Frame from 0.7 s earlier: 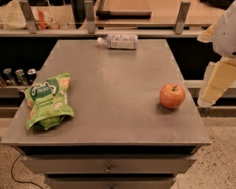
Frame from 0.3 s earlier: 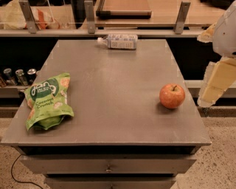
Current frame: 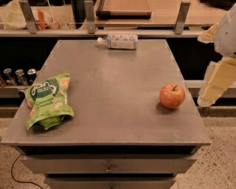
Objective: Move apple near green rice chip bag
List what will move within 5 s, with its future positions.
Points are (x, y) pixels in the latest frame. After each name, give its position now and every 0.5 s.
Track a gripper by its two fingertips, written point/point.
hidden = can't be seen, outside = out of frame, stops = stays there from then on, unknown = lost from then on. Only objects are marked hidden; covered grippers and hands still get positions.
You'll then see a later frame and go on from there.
red apple: (172, 96) (172, 96) (172, 96) (172, 96) (172, 96) (172, 96) (172, 96) (172, 96) (173, 95) (173, 87) (171, 83)
robot gripper with yellow fingers: (202, 103)/(199, 39) (192, 102)/(187, 50) (181, 105)/(177, 57) (170, 110)/(167, 63) (166, 114)/(163, 67) (168, 114)/(166, 69) (168, 111)/(167, 72) (167, 107)/(167, 77) (165, 103)/(166, 81) (166, 96)/(167, 72) (164, 91)/(165, 67)

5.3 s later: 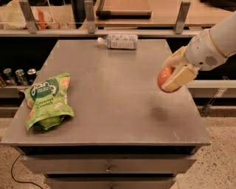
red apple: (170, 79) (141, 76) (115, 75) (98, 75) (89, 77) (82, 79) (79, 83) (78, 85) (77, 87) (77, 85) (77, 84)
robot gripper with yellow fingers: (164, 88)/(164, 64) (134, 85)/(134, 60) (109, 85)/(107, 60) (92, 86)/(88, 61) (82, 86)/(80, 63) (74, 88)/(73, 66) (71, 92)/(72, 69) (70, 94)/(71, 72) (68, 96)/(70, 73) (70, 98)/(73, 71) (76, 103)/(79, 63)

